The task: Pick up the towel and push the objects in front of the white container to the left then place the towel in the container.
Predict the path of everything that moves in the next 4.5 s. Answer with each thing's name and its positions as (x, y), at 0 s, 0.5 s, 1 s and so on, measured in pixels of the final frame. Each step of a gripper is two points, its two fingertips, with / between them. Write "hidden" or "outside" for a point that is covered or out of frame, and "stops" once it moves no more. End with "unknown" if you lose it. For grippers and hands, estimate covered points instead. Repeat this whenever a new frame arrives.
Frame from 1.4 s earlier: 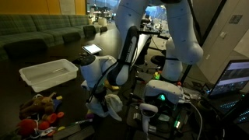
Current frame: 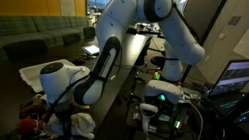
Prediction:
white towel: (73, 125) (60, 124) (50, 109) (47, 80) (50, 64) (56, 64) (60, 67) (62, 69) stops
gripper: (70, 127)/(70, 128) (57, 130)/(57, 130) (48, 111)/(47, 111) (44, 77)/(44, 78) (48, 59)/(48, 59) (54, 60)/(54, 60) (63, 58)/(61, 60) (65, 49)/(57, 53) (66, 38)/(57, 43) (71, 38)/(62, 43)

